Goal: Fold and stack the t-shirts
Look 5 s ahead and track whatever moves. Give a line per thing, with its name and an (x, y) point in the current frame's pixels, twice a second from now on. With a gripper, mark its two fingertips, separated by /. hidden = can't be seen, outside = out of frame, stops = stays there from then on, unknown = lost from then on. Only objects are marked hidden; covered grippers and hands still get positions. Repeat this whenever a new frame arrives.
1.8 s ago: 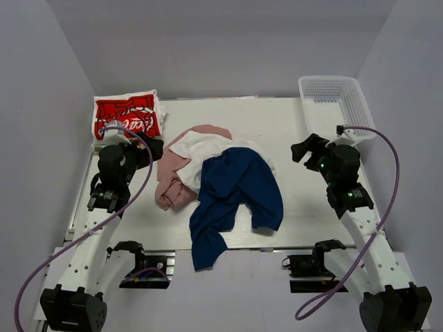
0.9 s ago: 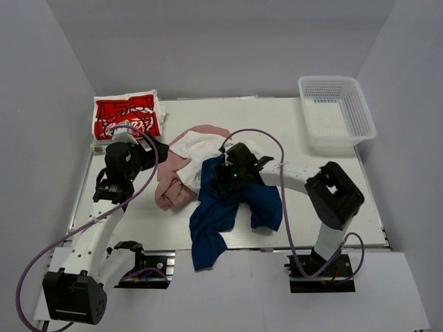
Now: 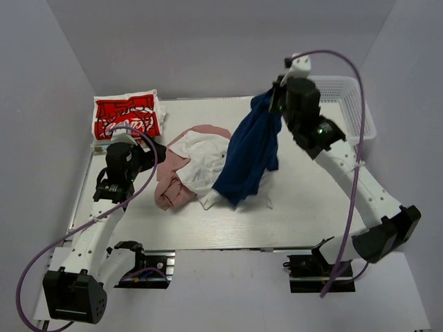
navy blue t-shirt: (251, 149) (296, 126) (333, 108) stops
white t-shirt: (224, 167) (224, 167) (224, 167) (224, 167) (224, 167) (233, 150) (297, 113) (338, 101) (338, 112) stops
dusty pink t-shirt: (192, 165) (192, 165) (192, 165) (192, 165) (192, 165) (194, 163) (194, 163) (194, 163) (194, 163) (194, 163) (195, 153)
robot's left gripper: (145, 155)/(164, 147) (140, 157)/(159, 147) (143, 154)/(162, 143) (145, 161)/(163, 150) (149, 167)/(166, 155) (150, 171)/(167, 159) (150, 171)/(168, 159) (153, 178)/(170, 165) (173, 170)/(189, 164) (183, 173)/(191, 173) (184, 166)/(184, 166)
robot's right gripper: (274, 91)/(274, 91) (364, 10)/(364, 10) (344, 67)/(366, 71) (280, 102)/(302, 98) (235, 162)/(252, 155) (256, 127)/(256, 127) (350, 29)/(350, 29) (330, 90)/(351, 94) (255, 94)/(274, 89) (219, 135)/(234, 131) (212, 134)/(223, 129)

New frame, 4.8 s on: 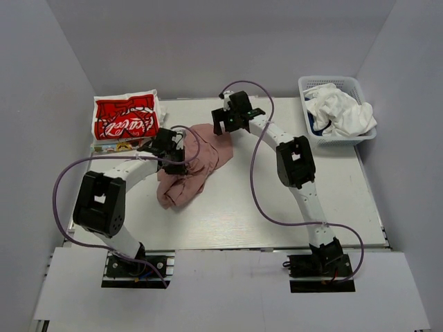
dusty pink t-shirt: (193, 163) (198, 136) (210, 110) (243, 144) (239, 187) (237, 183) (238, 182) (238, 182) (234, 152) (229, 155) (222, 159)
robot's left gripper: (185, 172)/(185, 172) (180, 148)/(180, 148) (155, 107)/(155, 107) (135, 101)/(135, 101) (172, 143)/(192, 138) (171, 162)/(191, 156) (194, 180)/(209, 175) (210, 190)/(226, 186) (206, 186)/(223, 182) (186, 189)/(206, 185) (207, 173)/(228, 174)
robot's right gripper: (214, 132)/(229, 127) (221, 134)/(221, 134) (311, 59)/(311, 59) (390, 69)/(390, 69) (285, 132)/(294, 133) (258, 146)/(278, 142) (224, 163)/(234, 153) (231, 147)/(231, 147) (245, 95)/(258, 93) (257, 95)/(277, 92) (274, 145)/(294, 147)

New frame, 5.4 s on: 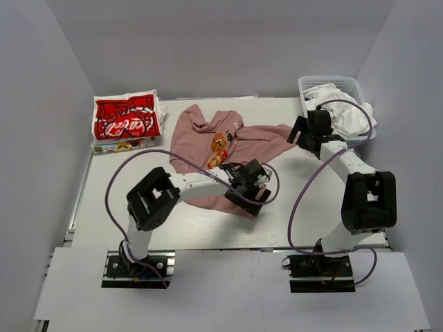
dusty pink t-shirt: (219, 157) (220, 157) (215, 151) (214, 151) (226, 141) (274, 137) (354, 146) (251, 157) (227, 154) (227, 157) (226, 158)
robot's left gripper: (238, 203)/(256, 214) (246, 205)/(246, 205) (202, 190)/(202, 190) (194, 186)/(194, 186) (191, 145)/(191, 145) (64, 59)/(64, 59) (189, 94)/(189, 94) (165, 106)/(166, 106) (188, 149)/(215, 152) (167, 187)/(188, 186) (182, 180)/(182, 180)
robot's right gripper: (292, 139)/(311, 147) (290, 140)/(308, 147) (288, 146)/(305, 152) (293, 150)/(293, 150) (298, 119)/(298, 119) (363, 57)/(363, 57) (335, 59)/(335, 59) (240, 71)/(240, 71) (275, 128)/(275, 128) (274, 145)/(274, 145) (275, 143)/(275, 143)

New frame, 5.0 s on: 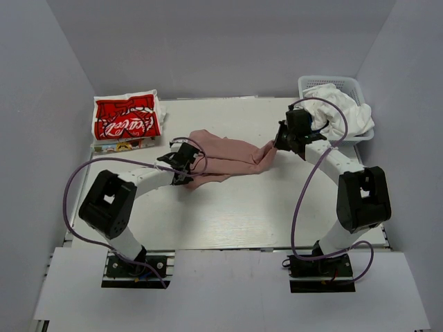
dusty pink t-shirt: (226, 158) (231, 135) (238, 138) (241, 182) (228, 209) (227, 210) (227, 210) (227, 208) (230, 187) stops
robot's left gripper: (182, 180)/(182, 180) (140, 109)/(140, 109) (74, 98)/(74, 98) (117, 93)/(117, 93) (152, 165)/(173, 158) (182, 180)/(202, 177) (199, 202)/(212, 203) (200, 185)/(200, 185) (185, 103)/(205, 103) (187, 108)/(208, 109) (192, 131)/(210, 132)
robot's right gripper: (275, 143)/(275, 143) (334, 83)/(334, 83) outside (400, 95)/(400, 95) (297, 160)/(318, 166) (289, 160)/(309, 167) (280, 178)/(299, 185) (280, 178)/(298, 184) (280, 175)/(299, 180) (282, 172)/(301, 178) (280, 175)/(300, 181)

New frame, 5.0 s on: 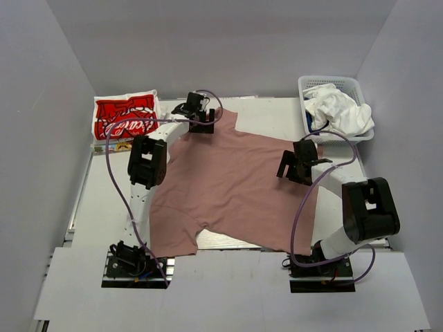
dusty pink t-shirt: (228, 185) (224, 172) (222, 165) (222, 165) (222, 165) (223, 164) (224, 163) (224, 163) (225, 163) (226, 161) (226, 151)
robot's left gripper: (192, 131)/(210, 132) (175, 124)/(192, 119) (172, 121)/(189, 115) (164, 162)/(184, 154) (162, 235)/(181, 222) (175, 243)/(176, 243) (180, 221)/(180, 221) (184, 220)/(184, 220) (182, 222)/(182, 222) (184, 215)/(184, 215) (185, 166)/(185, 166)
robot's right gripper: (280, 175)/(300, 181) (272, 152)/(291, 153) (270, 152)/(289, 152) (275, 148)/(294, 151) (276, 155)/(294, 160) (278, 157)/(296, 164) (287, 186)/(305, 196) (290, 196)/(308, 207) (296, 203)/(315, 215) (301, 205)/(302, 206) (298, 181)/(298, 181)

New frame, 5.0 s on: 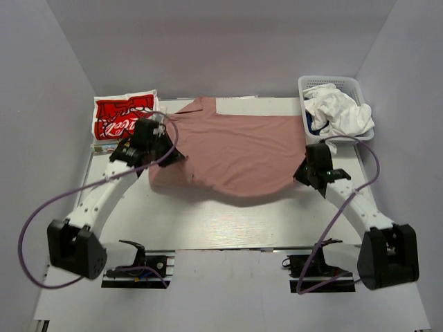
dusty pink t-shirt: (226, 150) (226, 143) (226, 141) (226, 141) (226, 140) (226, 140) (226, 140) (225, 141) (224, 152) (222, 177) (221, 185)
robot's left gripper: (183, 157)/(183, 157) (178, 128)/(178, 128) (168, 143)/(186, 134) (169, 164)/(186, 154) (168, 162)/(186, 153) (168, 162)/(186, 154) (168, 163)/(186, 155) (167, 163)/(185, 155) (168, 167)/(186, 159) (162, 198)/(181, 187) (175, 129)/(194, 124)
robot's right gripper: (297, 175)/(297, 175) (296, 142)/(297, 142) (269, 139)/(288, 143) (231, 153)/(249, 152) (238, 135)/(256, 136) (265, 142)/(285, 145) (266, 154)/(285, 156) (271, 133)/(289, 138) (275, 158)/(293, 164) (274, 183)/(294, 187) (275, 134)/(295, 139)

